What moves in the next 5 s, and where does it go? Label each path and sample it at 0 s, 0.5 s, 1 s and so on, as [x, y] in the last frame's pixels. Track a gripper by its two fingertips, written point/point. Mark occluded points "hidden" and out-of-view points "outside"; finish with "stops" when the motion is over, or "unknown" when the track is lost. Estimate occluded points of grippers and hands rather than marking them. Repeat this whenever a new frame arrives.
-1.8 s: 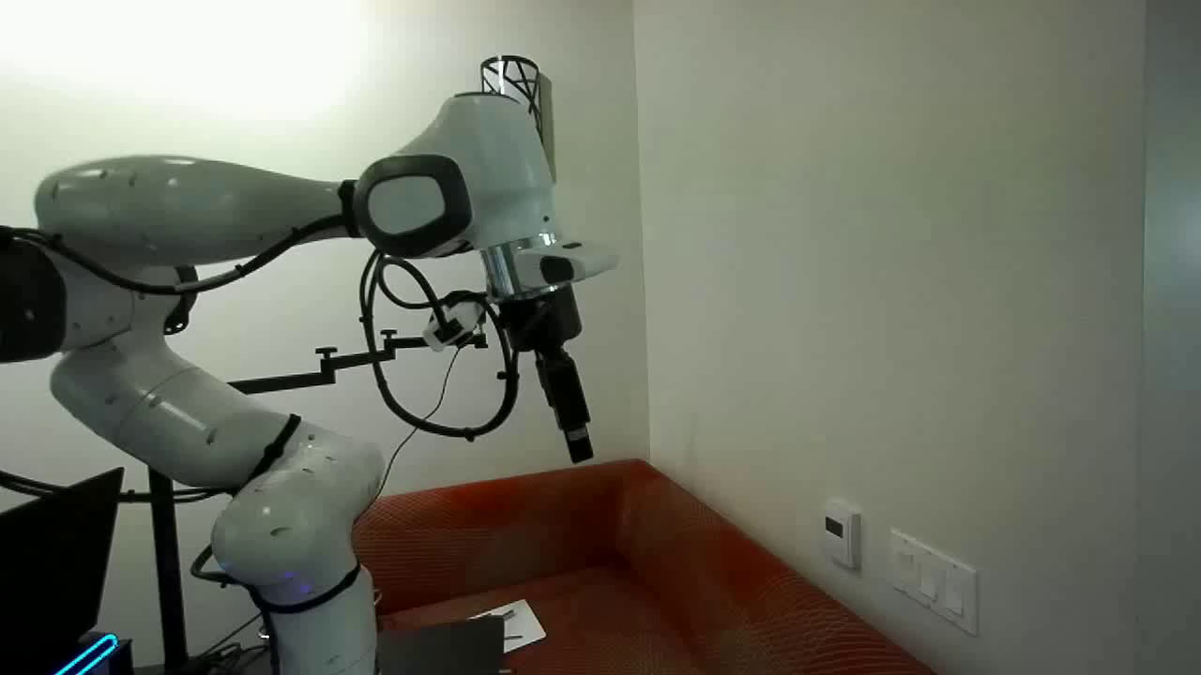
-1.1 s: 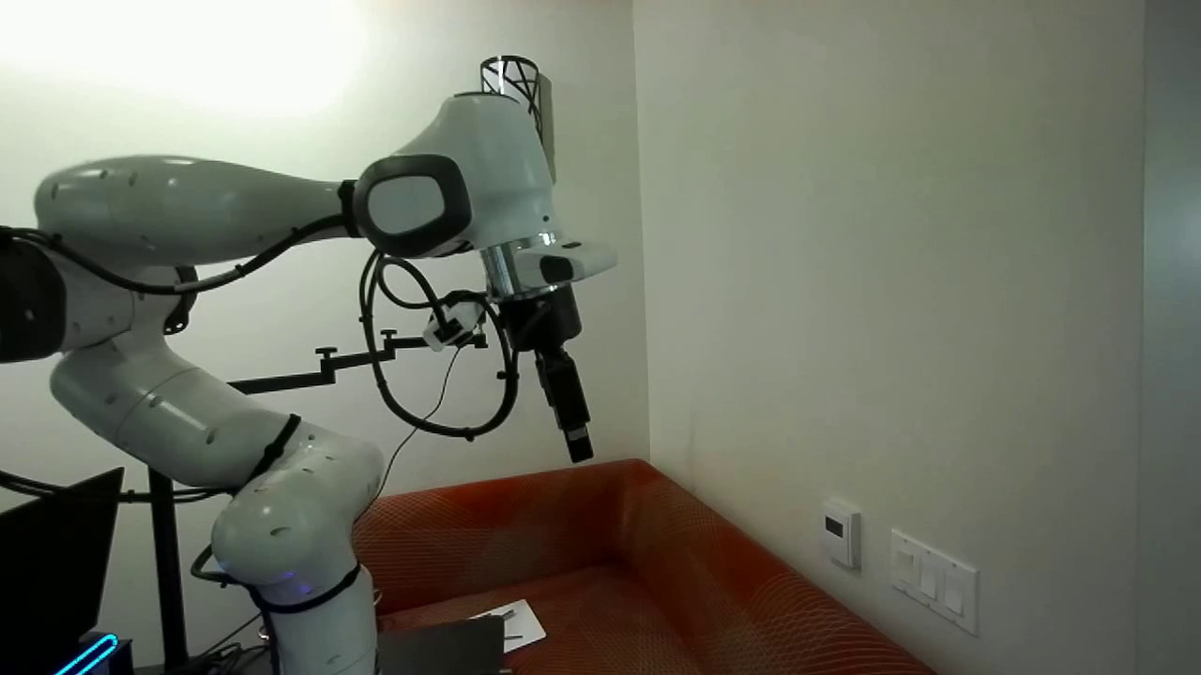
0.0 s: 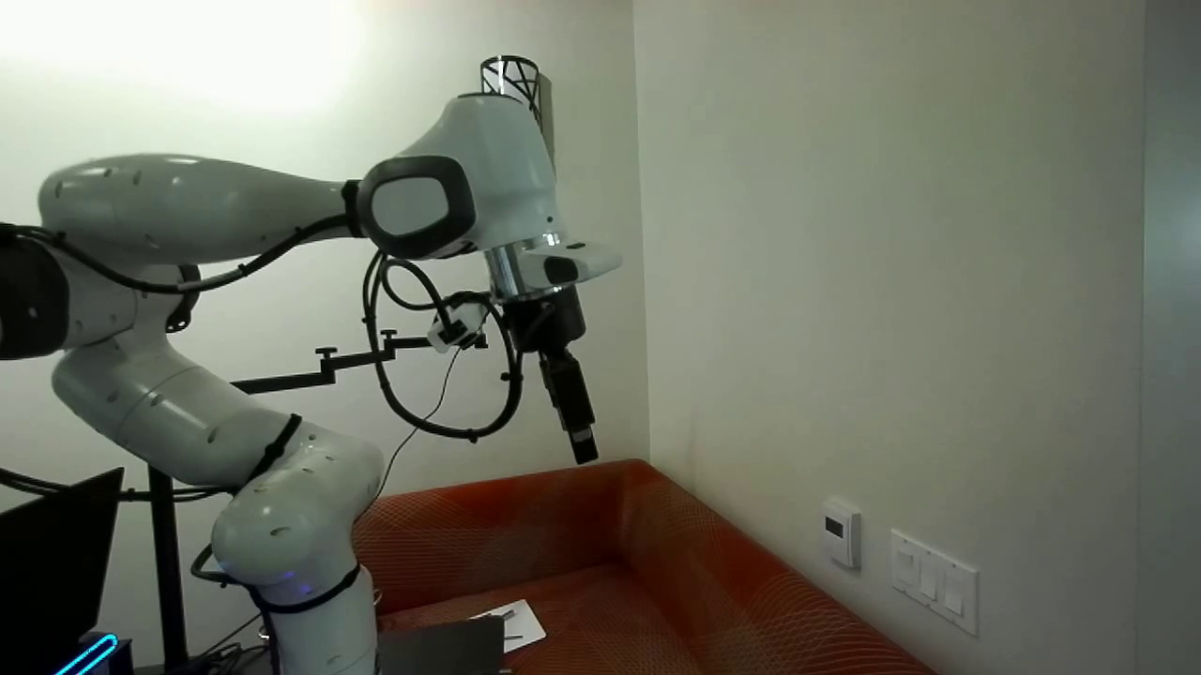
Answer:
gripper: [592, 458]/[575, 428] [619, 470]/[595, 439] [655, 477]/[618, 448] [699, 484]/[649, 455] [749, 519]/[676, 487] [769, 582]/[684, 540] [793, 607]/[706, 565] [829, 638]/[739, 595] [831, 644]/[741, 600] outside/[753, 632] outside/[773, 670]

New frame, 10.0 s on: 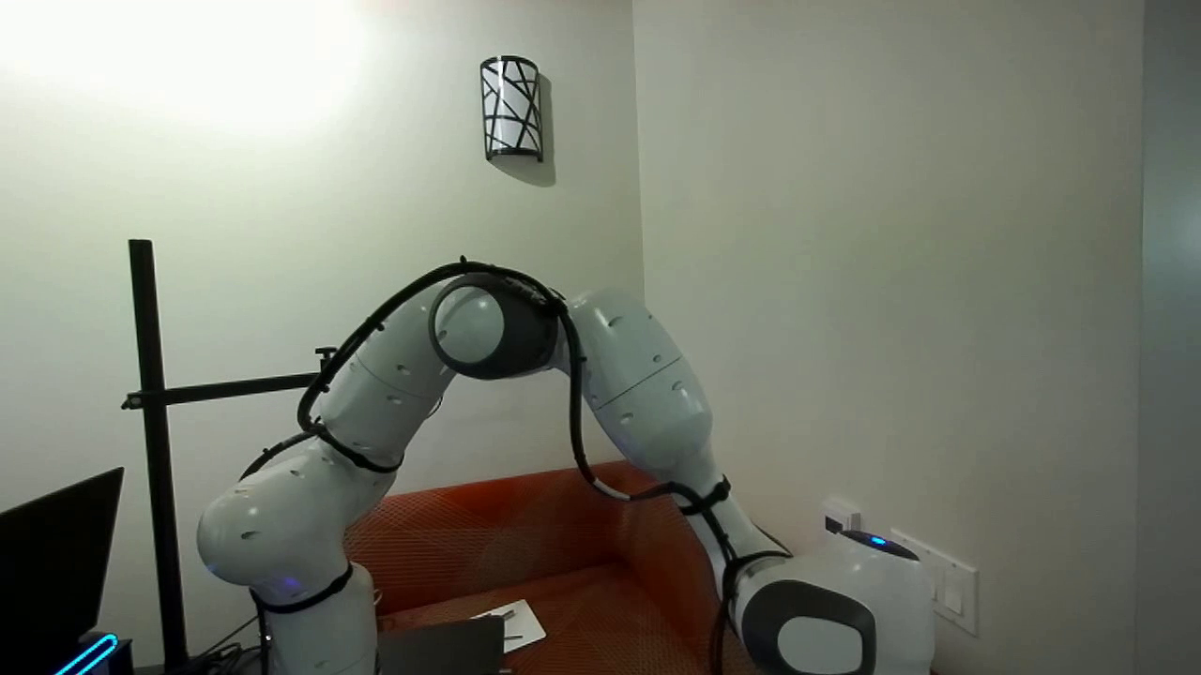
orange baking soda box: hidden hidden hidden hidden [878, 673] [882, 671] [900, 663] [926, 649] [946, 635] stops
gripper: outside outside outside outside outside [910, 663]/[855, 662] [919, 628]/[872, 637] [941, 602]/[906, 617] [948, 580]/[926, 601] [934, 567]/[923, 590] [922, 568]/[917, 593]

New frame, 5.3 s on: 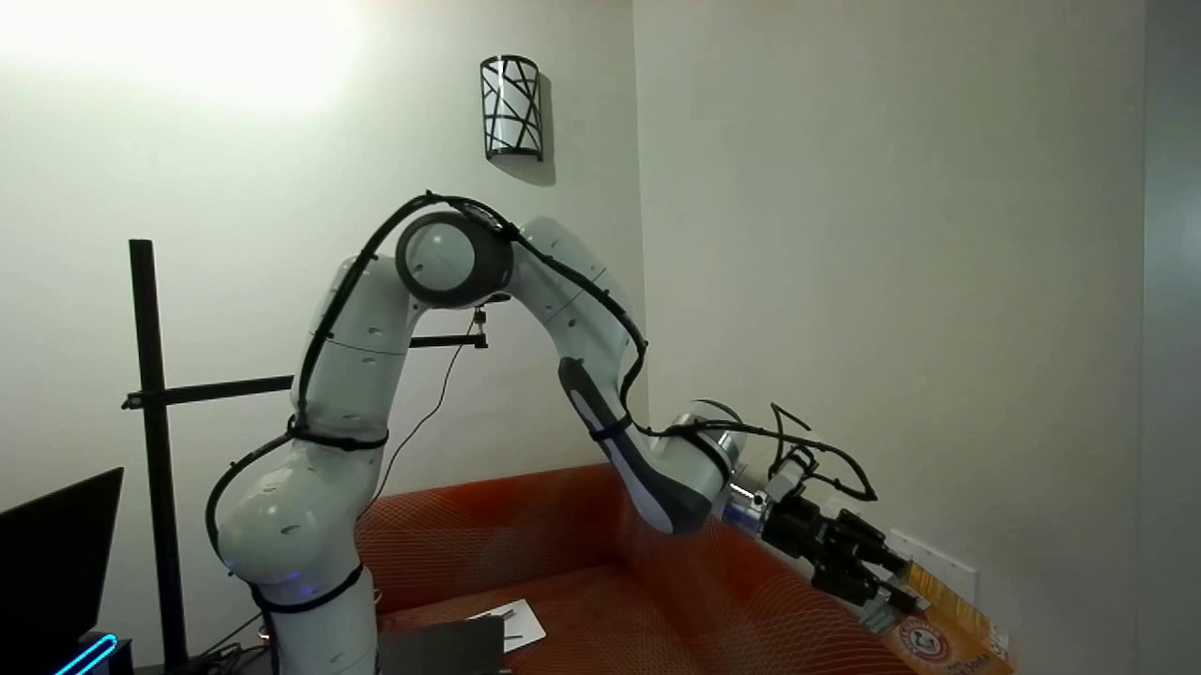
orange baking soda box: [944, 628] [938, 633] [947, 618] [952, 627] [950, 627] [938, 615] [933, 615] [938, 633] [943, 652] [938, 665] [920, 671]
gripper: [913, 579]/[909, 606] [904, 590]/[901, 619] [908, 567]/[913, 596] [909, 586]/[914, 617] [910, 580]/[919, 609] [890, 561]/[901, 590] [888, 566]/[899, 594] [899, 568]/[909, 598] [918, 594]/[921, 629] [930, 638]/[913, 670] [928, 665]/outside

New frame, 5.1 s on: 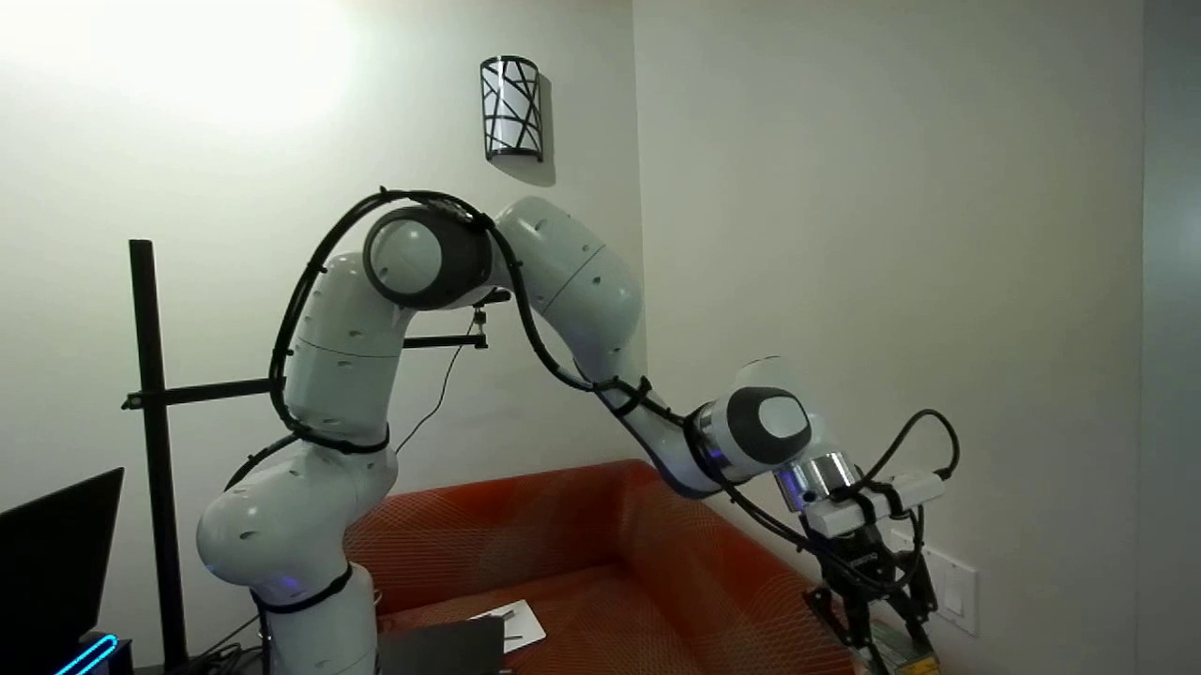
gripper: [929, 662]/outside outside outside outside outside outside outside outside outside outside outside

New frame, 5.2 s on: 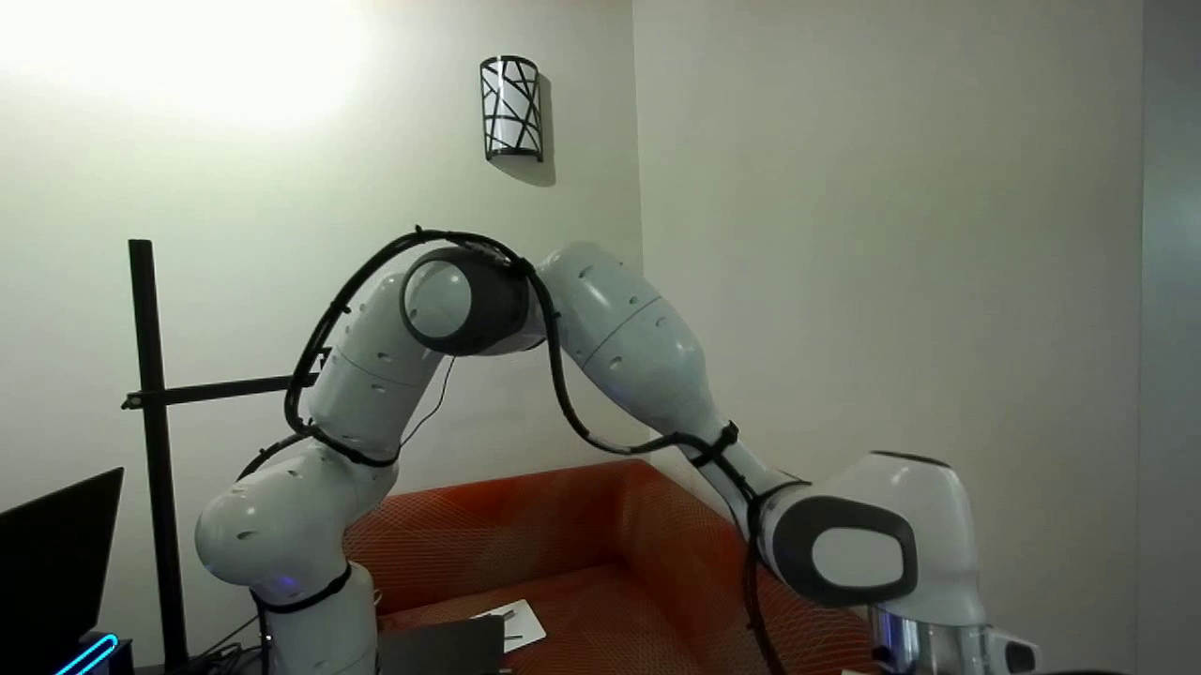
gripper: outside outside outside/[737, 629] outside/[717, 629] outside/[712, 632] outside/[688, 655] outside outside outside outside outside

